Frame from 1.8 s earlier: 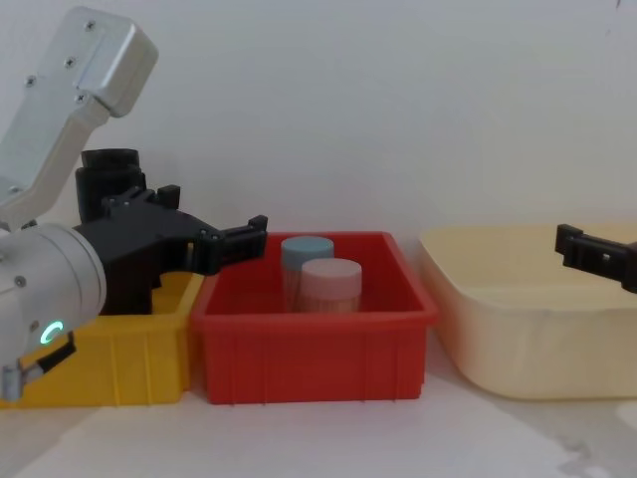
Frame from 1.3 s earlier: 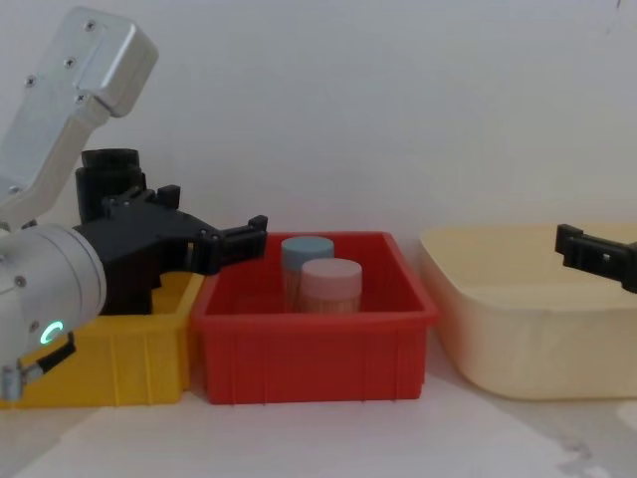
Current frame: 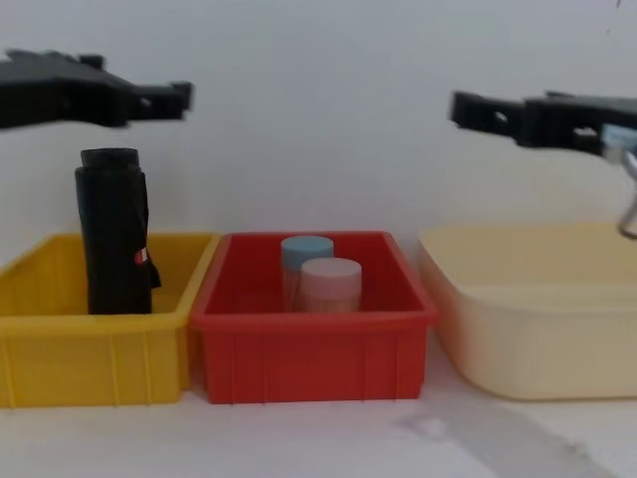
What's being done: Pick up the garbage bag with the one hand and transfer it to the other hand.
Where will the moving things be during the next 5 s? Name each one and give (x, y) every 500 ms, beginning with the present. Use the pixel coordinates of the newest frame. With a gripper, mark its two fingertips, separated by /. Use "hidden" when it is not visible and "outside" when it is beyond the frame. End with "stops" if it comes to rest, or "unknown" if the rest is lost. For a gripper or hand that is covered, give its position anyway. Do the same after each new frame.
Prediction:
left gripper: (187, 101)/(98, 70) (9, 60)/(0, 35) (1, 97)/(0, 72) (56, 150)/(0, 124) (98, 202)/(26, 175) (136, 219)/(68, 196) (151, 217)/(83, 194) (165, 215)/(99, 191) (176, 212)/(113, 190) (170, 210)/(120, 191) (164, 205)/(126, 190)
right gripper: (456, 109)/(550, 107) (301, 69)/(376, 71) (270, 130)/(338, 128) (268, 157)/(333, 152) (267, 172)/(330, 165) (265, 194)/(327, 186) (272, 226)/(331, 216) (279, 257)/(335, 245) (287, 283)/(336, 270) (298, 285)/(332, 275) (303, 284)/(330, 276)

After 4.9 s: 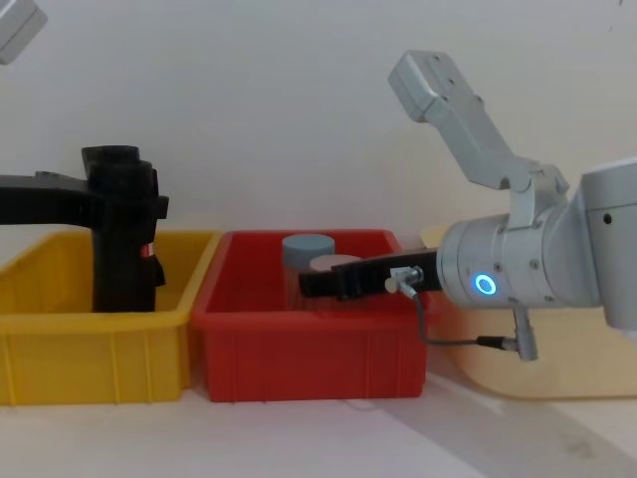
black garbage bag roll: (123, 253) (141, 209) (203, 101) (314, 9) (456, 0) (529, 0) (551, 0) (555, 0) stops
pink-lidded toothpick jar: (337, 306) (349, 272) (399, 185) (509, 110) (617, 136) hidden hidden hidden hidden hidden hidden
left gripper: (163, 207)/(125, 192) (178, 161)/(142, 147) (198, 100)/(162, 88) outside outside outside outside outside outside outside outside
right gripper: (303, 285)/(329, 277) (313, 249)/(340, 242) (364, 157)/(392, 154) (473, 84)/(502, 82) (594, 110)/(615, 108) outside (622, 113)/(635, 111) (578, 73)/(624, 73) (539, 37)/(600, 41) (523, 15)/(575, 20) (522, 0)/(557, 3)

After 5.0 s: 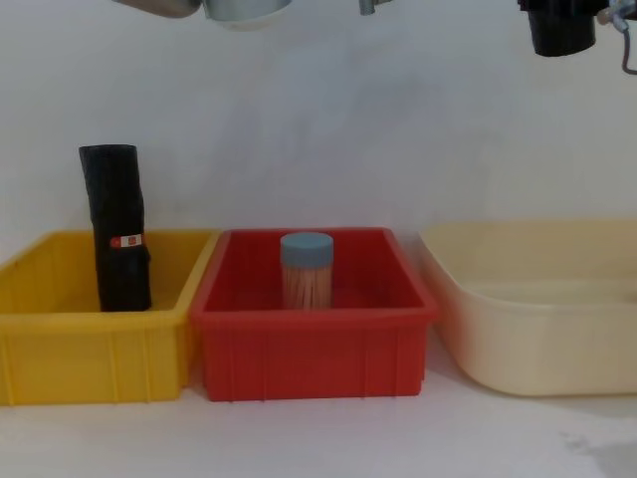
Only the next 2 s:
black garbage bag roll: (559, 0) (557, 0) (591, 0) (624, 48) (635, 192)
right gripper: (522, 0)/(557, 3) (523, 0)/(550, 0) (557, 19)/(585, 21) outside outside

